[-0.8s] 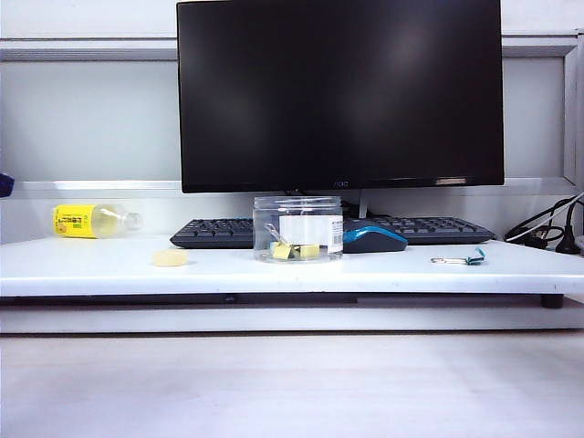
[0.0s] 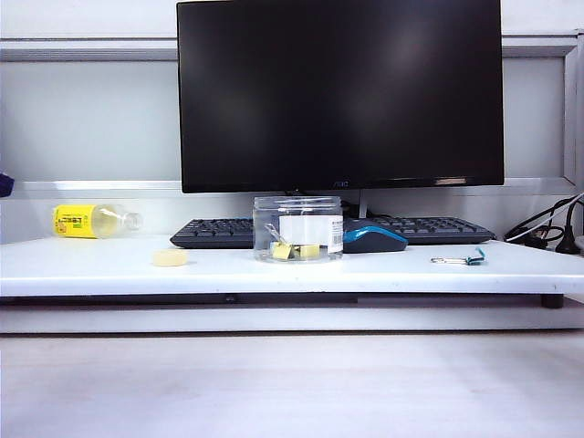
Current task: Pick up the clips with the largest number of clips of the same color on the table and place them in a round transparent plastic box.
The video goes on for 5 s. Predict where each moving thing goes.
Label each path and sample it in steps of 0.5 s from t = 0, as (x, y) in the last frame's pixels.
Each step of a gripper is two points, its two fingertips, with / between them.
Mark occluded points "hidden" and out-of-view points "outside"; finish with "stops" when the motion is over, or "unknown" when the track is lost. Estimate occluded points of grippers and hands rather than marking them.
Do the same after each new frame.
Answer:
robot's left gripper: outside/(12, 184) outside/(12, 184) outside/(12, 184) outside outside outside stops

